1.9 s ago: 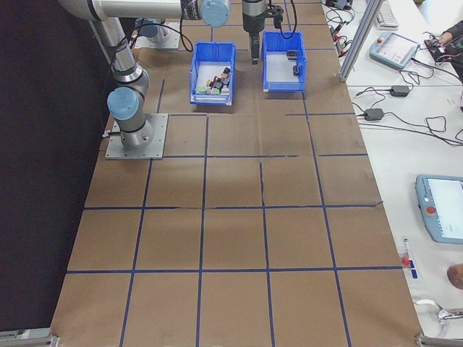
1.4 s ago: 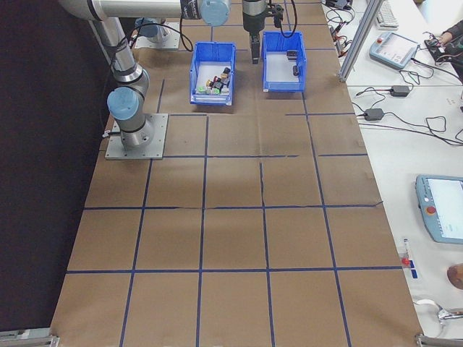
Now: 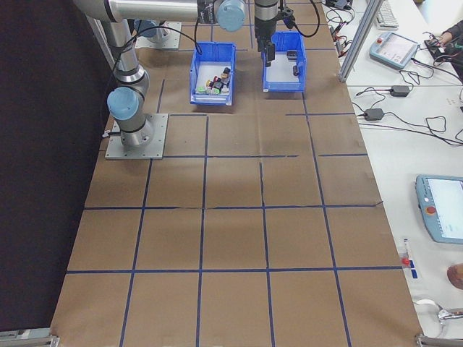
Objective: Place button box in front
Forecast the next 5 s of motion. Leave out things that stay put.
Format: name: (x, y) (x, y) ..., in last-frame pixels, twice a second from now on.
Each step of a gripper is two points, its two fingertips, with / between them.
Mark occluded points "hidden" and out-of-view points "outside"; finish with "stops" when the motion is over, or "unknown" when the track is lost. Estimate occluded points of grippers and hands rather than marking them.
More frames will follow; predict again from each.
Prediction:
blue bin with colored buttons: (213, 73) (213, 73) (213, 73) (213, 73) (213, 73) (213, 73) (213, 73) (213, 73) (214, 73) (218, 70) (239, 55)
blue bin with dark parts: (284, 61) (284, 61) (284, 61) (284, 61) (284, 61) (284, 61) (284, 61) (290, 62) (301, 64) (309, 68) (307, 84)
right gripper: (269, 66)/(263, 59) (285, 53)/(268, 48) (286, 44)/(265, 39) (280, 43)/(260, 39) (276, 47)/(256, 45) (272, 51)/(253, 51) (270, 51)/(259, 51) (274, 52)/(267, 52) (283, 52)/(277, 52) (289, 55)/(284, 55) (284, 70)/(280, 70)
left gripper: outside outside outside outside outside (182, 53)/(203, 53) (183, 55)/(204, 55) (187, 56)/(203, 56) (191, 56)/(201, 56) (199, 53)/(203, 53) (222, 36)/(225, 36)

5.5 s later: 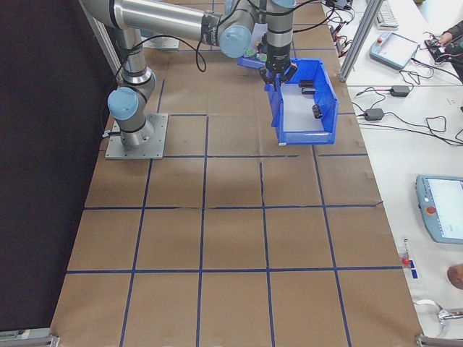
blue bin with colored buttons: (262, 39) (297, 36) (312, 46) (317, 58) (303, 66) (298, 64) (293, 64) (287, 66) stops
blue bin with dark parts: (304, 101) (276, 103) (267, 105) (260, 106) (253, 106) (250, 106) (238, 106) (224, 105) (221, 96) (220, 87) (221, 83)
right gripper: (279, 85)/(276, 85) (251, 89)/(247, 89) (242, 90)/(239, 90) (235, 91)/(232, 91) (228, 92)/(224, 92) (225, 92)/(221, 92) (215, 90)/(212, 90) (204, 89)/(200, 89) (201, 81)/(197, 81) (200, 73)/(196, 73) (202, 70)/(198, 70)
left gripper: (245, 20)/(249, 20) (279, 16)/(283, 16) (295, 27)/(298, 27) (303, 37)/(307, 37) (298, 41)/(303, 41) (290, 37)/(303, 36) outside outside outside outside outside

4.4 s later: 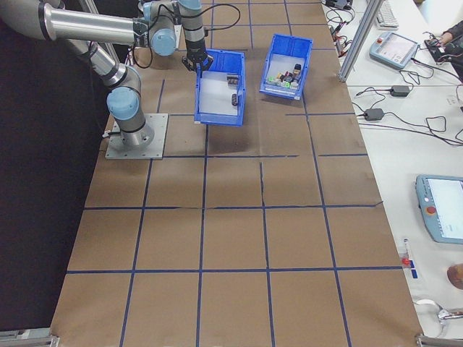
blue bin with dark parts: (220, 87) (221, 84) (222, 80) stops
right gripper: (200, 73)/(196, 73) (202, 70)/(198, 70) (204, 67)/(200, 67) (206, 64)/(202, 64) (215, 59)/(205, 59) (224, 53)/(208, 54) (238, 53)/(220, 51) (257, 59)/(243, 51) (264, 64)/(256, 54) (262, 70)/(262, 61) (261, 70)/(262, 63)

